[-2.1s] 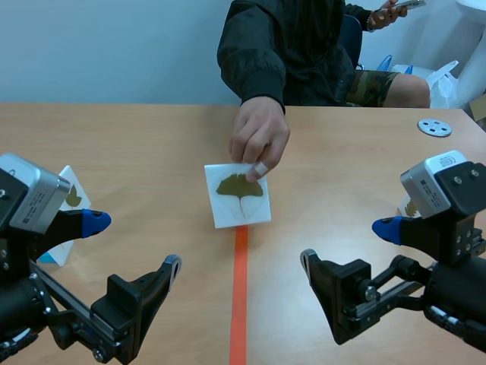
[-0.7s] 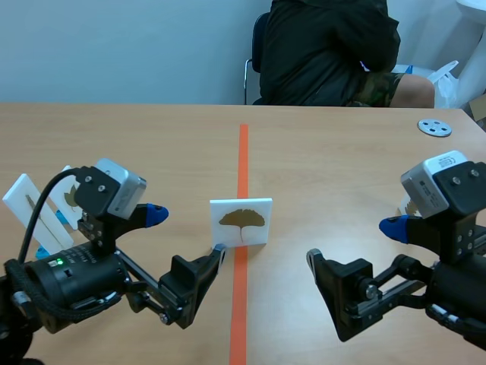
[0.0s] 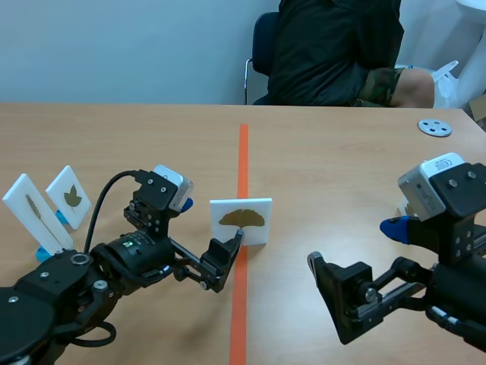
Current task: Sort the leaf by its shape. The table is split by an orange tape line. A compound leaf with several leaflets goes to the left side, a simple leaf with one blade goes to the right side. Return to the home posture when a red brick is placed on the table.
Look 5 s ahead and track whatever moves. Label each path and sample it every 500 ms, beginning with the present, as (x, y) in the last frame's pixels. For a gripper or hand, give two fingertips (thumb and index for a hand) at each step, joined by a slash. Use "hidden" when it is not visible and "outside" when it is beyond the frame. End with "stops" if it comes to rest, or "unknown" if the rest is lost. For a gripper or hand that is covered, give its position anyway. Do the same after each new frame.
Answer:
white card with ginkgo leaf: (241, 223) (241, 223) (243, 218) (226, 211) (170, 213) (98, 229) (71, 265) stops
white card with oval leaflets: hidden (377, 38) (346, 54) (332, 63) (342, 63) (346, 63) (347, 63) (346, 60) (345, 57) (347, 59) (348, 60)
hand on the left: outside (389, 32)/(399, 43) (351, 54)/(355, 60) (330, 66)/(333, 70) (332, 62)/(341, 67) (334, 61)/(344, 67) (335, 60)/(345, 67) (333, 58)/(345, 62) (332, 56)/(346, 59) (335, 56)/(346, 61) (336, 56)/(347, 63)
hand on the right: outside (374, 5)/(398, 11) (386, 2)/(406, 11) (389, 0)/(407, 8) (382, 0)/(402, 4) (384, 0)/(402, 1) (384, 0)/(402, 1) (384, 0)/(402, 1) (384, 0)/(402, 1) (382, 0)/(400, 3) (382, 0)/(399, 4)
robot's left gripper: (190, 203)/(237, 228) (202, 202)/(247, 227) (233, 223)/(236, 225) (238, 199)/(238, 199) (169, 230)/(170, 231) (87, 228)/(88, 228) (71, 269)/(71, 269) (70, 266)/(70, 266) (47, 272)/(94, 267) (35, 218)/(108, 220) (134, 213)/(198, 249)
robot's right gripper: (313, 262)/(378, 231) (314, 263)/(379, 232) (314, 263)/(379, 232) (314, 263)/(379, 232) (314, 263)/(379, 232) (317, 261)/(382, 231) (318, 263)/(384, 231) (318, 263)/(384, 231) (318, 263)/(384, 231) (318, 263)/(384, 231) (355, 244)/(424, 219)

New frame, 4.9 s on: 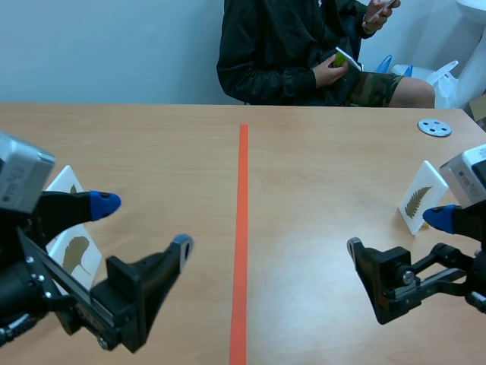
white card with oval leaflets: (348, 60) (349, 62) (314, 62) (238, 234) (238, 243) (238, 243) (238, 243) (238, 243) (238, 243) (237, 244) (231, 244)
hand on the left: (336, 56)/(346, 62) (339, 56)/(349, 65) (305, 68)/(315, 84) (219, 230)/(251, 219) (282, 141)/(302, 135) (346, 57)/(356, 57) (384, 6)/(389, 10) stops
hand on the right: (382, 0)/(399, 4) (381, 0)/(399, 5) (381, 2)/(402, 10) (390, 14)/(410, 27) (396, 18)/(408, 24) (384, 10)/(399, 14) (377, 5)/(394, 7) stops
robot's left gripper: (113, 203)/(178, 234) (156, 219)/(224, 253) (135, 218)/(204, 247) (129, 215)/(196, 247) (124, 203)/(189, 240) (120, 229)/(181, 264) (120, 226)/(182, 261) (120, 226)/(182, 261) (120, 226)/(182, 260) (120, 225)/(182, 260) (115, 223)/(177, 258)
robot's right gripper: (352, 248)/(421, 220) (354, 251)/(423, 228) (354, 247)/(423, 224) (354, 247)/(423, 224) (355, 248)/(424, 225) (342, 242)/(404, 212) (276, 245)/(322, 206) (233, 269)/(272, 222) (211, 274)/(250, 227) (221, 263)/(238, 242) (227, 251)/(230, 247)

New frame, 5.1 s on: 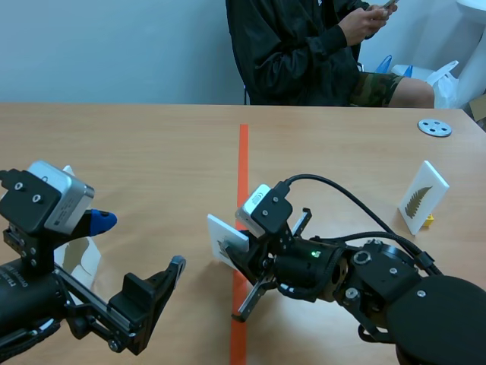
white card with oval leaflets: (229, 244) (284, 217) (344, 217) (404, 217) (429, 224) (427, 229) stops
hand on the left: (384, 9)/(387, 13) (377, 12)/(387, 18) (384, 8)/(393, 16) (391, 5)/(399, 13) (408, 8)/(415, 18) outside outside outside outside outside (399, 2)/(405, 2)
hand on the right: (380, 6)/(396, 6) (378, 8)/(394, 11) (385, 4)/(401, 7) (392, 1)/(408, 4) (395, 2)/(409, 8) outside outside outside outside outside outside
robot's right gripper: (226, 247)/(229, 244) (277, 220)/(280, 217) (398, 189)/(402, 188) (422, 208)/(426, 208) (424, 221)/(427, 221) (425, 227)/(430, 228) (404, 211)/(440, 212) (419, 170)/(474, 159) (386, 183)/(452, 162) (309, 235)/(359, 195) (288, 251)/(343, 216)

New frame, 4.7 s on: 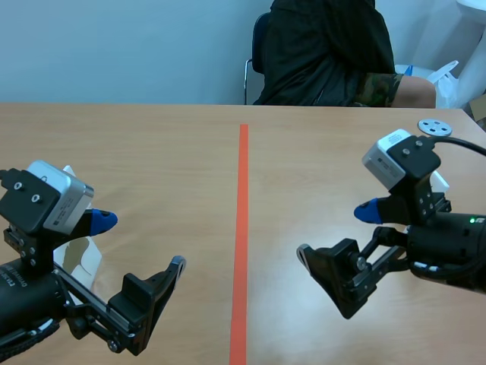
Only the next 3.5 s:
red and green toy brick stack: hidden hidden (347, 61) (265, 123) (240, 233) (244, 248) stops
hand on the left: outside (399, 2)/(405, 2) (349, 50)/(362, 62) (248, 141)/(287, 106) (211, 241)/(270, 223) (267, 178)/(302, 175) (342, 64)/(343, 81) (339, 66)/(347, 80)
hand on the right: outside outside (345, 48)/(358, 57) (355, 52)/(360, 63) (376, 54)/(372, 66) (401, 49)/(396, 61) (420, 42)/(413, 60) (421, 41)/(412, 67)
robot's left gripper: (112, 221)/(174, 255) (112, 221)/(174, 255) (112, 221)/(174, 255) (112, 221)/(174, 255) (112, 221)/(174, 255) (118, 227)/(178, 263) (123, 240)/(182, 275) (119, 243)/(174, 287)
robot's right gripper: (303, 252)/(354, 215) (281, 247)/(337, 214) (283, 224)/(342, 197) (309, 209)/(374, 193) (310, 210)/(375, 193) (311, 228)/(376, 211) (310, 235)/(377, 212) (315, 247)/(382, 220)

